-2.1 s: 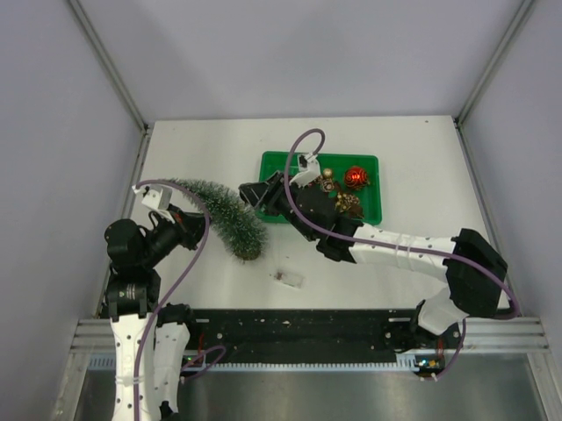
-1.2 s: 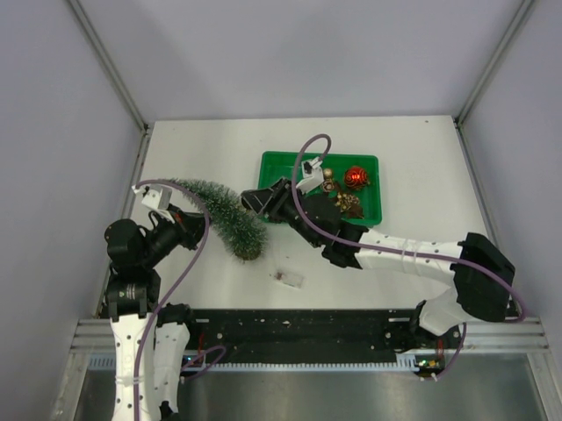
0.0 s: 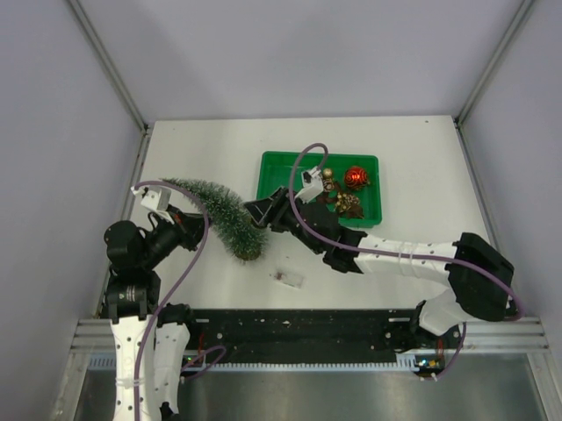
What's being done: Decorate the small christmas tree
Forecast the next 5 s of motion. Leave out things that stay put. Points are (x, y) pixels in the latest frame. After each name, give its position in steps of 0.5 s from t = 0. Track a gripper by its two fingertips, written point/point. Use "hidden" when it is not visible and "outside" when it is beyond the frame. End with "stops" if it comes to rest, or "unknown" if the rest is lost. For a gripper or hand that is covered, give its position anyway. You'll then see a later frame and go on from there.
dark brown bauble: (258, 218) (253, 275) (243, 303) (236, 311) (231, 311) stops
small glossy dark red bauble: hidden (310, 184) (310, 184) hidden hidden (301, 166) (272, 180) (247, 189) (242, 190) (246, 189) (249, 196)
robot's right gripper: (246, 204)/(259, 207) (254, 201)/(268, 205) (306, 173)/(323, 180) (303, 182)/(318, 186) (305, 185)/(314, 188) (304, 175)/(313, 178) (265, 178)/(273, 177) (238, 197)/(245, 193) (232, 199)/(241, 195) (240, 192)/(249, 187) (241, 201)/(250, 196)

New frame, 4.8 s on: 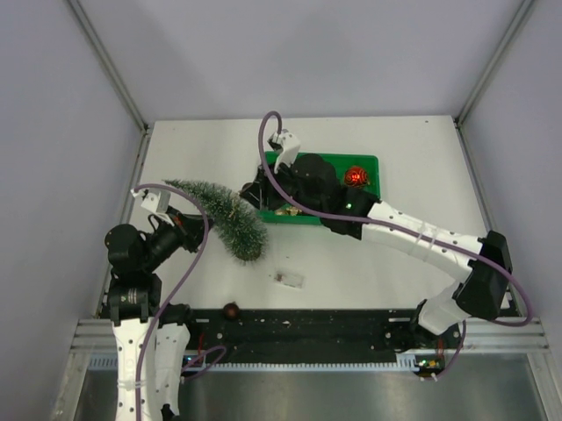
small glossy dark red bauble: (249, 189) (249, 209) (246, 203) (272, 244) (294, 313) (306, 351) (311, 360) stops
robot's right gripper: (242, 193)/(251, 188) (243, 213)/(252, 207) (241, 207)/(250, 201) (238, 206)/(252, 198) (250, 204)/(266, 196) (309, 188)/(327, 188) (306, 207)/(319, 205) (307, 209)/(317, 209) (305, 192)/(319, 191) (301, 213)/(319, 210) (303, 214)/(315, 212)

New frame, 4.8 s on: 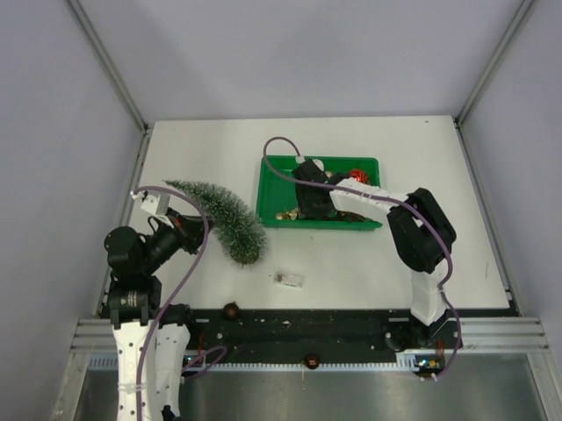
small frosted green Christmas tree: (227, 218) (230, 218) (237, 218) (238, 220) stops
matte copper brown bauble: (307, 213) (299, 187) (271, 183) (262, 185) (253, 186) (256, 193) (257, 200) (250, 205) (267, 205) (262, 206) (253, 209)
robot's left gripper: (215, 218)/(215, 218) (217, 215)/(217, 215) (227, 215)/(227, 215) (229, 219)/(229, 219) stops
robot's right gripper: (304, 215)/(315, 213) (293, 186)/(306, 184) (266, 189)/(276, 184) (248, 196)/(258, 190) (247, 193)/(257, 188) (252, 205)/(262, 199) (252, 205)/(262, 199) (244, 210)/(254, 204) (264, 209)/(275, 205) (255, 211)/(266, 207) (250, 213)/(261, 209)

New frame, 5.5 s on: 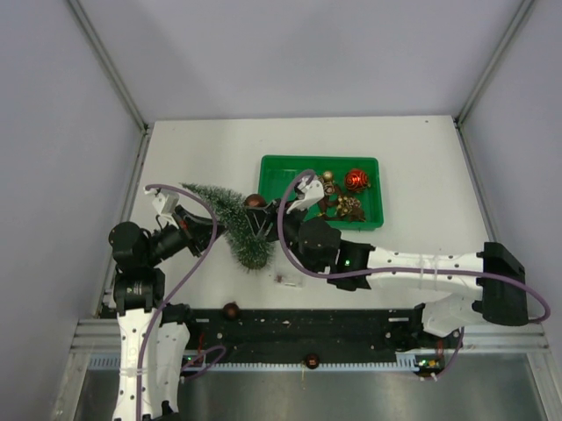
matte copper brown bauble: (255, 203) (253, 205) (258, 207) (273, 243) (311, 314) (352, 377) (390, 390) (423, 387) (423, 388) (419, 388) (416, 388)
gold-tipped pine cone: (320, 182) (320, 182) (320, 182) (320, 182) (320, 182) hidden hidden hidden hidden hidden (256, 209)
robot's right gripper: (248, 207)/(261, 204) (246, 208)/(259, 206) (246, 212)/(264, 209) (254, 215)/(274, 211) (281, 195)/(303, 195) (310, 175)/(329, 177) (307, 176)/(320, 177) (314, 182)/(320, 182) (306, 180)/(313, 179) (273, 206)/(277, 203) (256, 209)/(261, 204)

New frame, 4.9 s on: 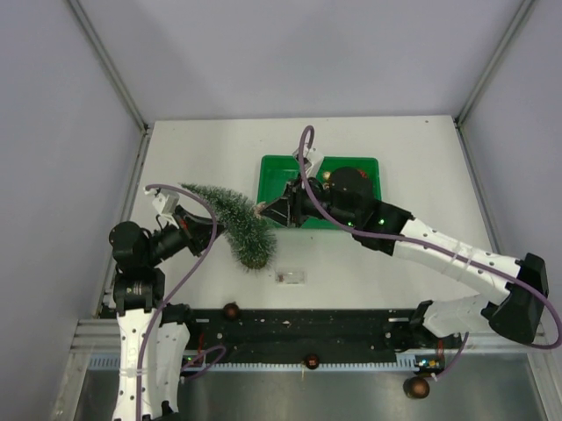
gold-tipped pine cone: (261, 210) (250, 210) (258, 210) (260, 211) (251, 217) (262, 210) (262, 217) (262, 211) (261, 205) (258, 206) (258, 215)
robot's right gripper: (261, 210)/(266, 206) (247, 214)/(253, 208) (254, 216)/(262, 211) (257, 209)/(265, 204) (241, 219)/(249, 213) (258, 208)/(267, 204) (256, 222)/(265, 217) (252, 216)/(261, 210) (261, 199)/(270, 195) (254, 207)/(263, 202) (252, 218)/(260, 213)

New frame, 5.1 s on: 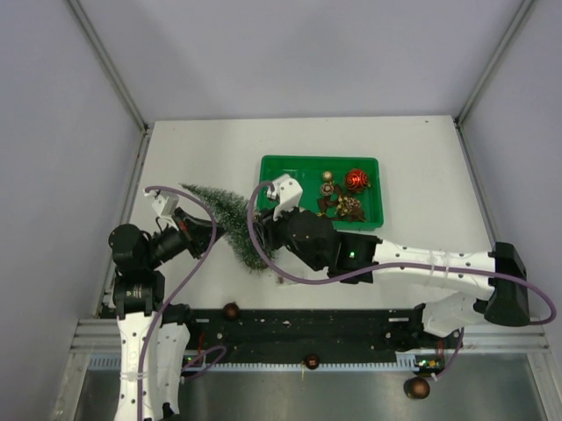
gold-tipped pine cone: (327, 189) (327, 189) (327, 189) hidden (327, 189) hidden hidden (301, 186) (265, 190) (246, 195) (246, 191)
robot's right gripper: (252, 221)/(262, 215) (249, 225)/(264, 215) (259, 225)/(274, 215) (275, 226)/(290, 216) (327, 154)/(341, 153) (320, 189)/(332, 189) (321, 193)/(329, 193) (300, 177)/(309, 175) (262, 198)/(270, 192) (243, 200)/(252, 193) (236, 196)/(245, 189)

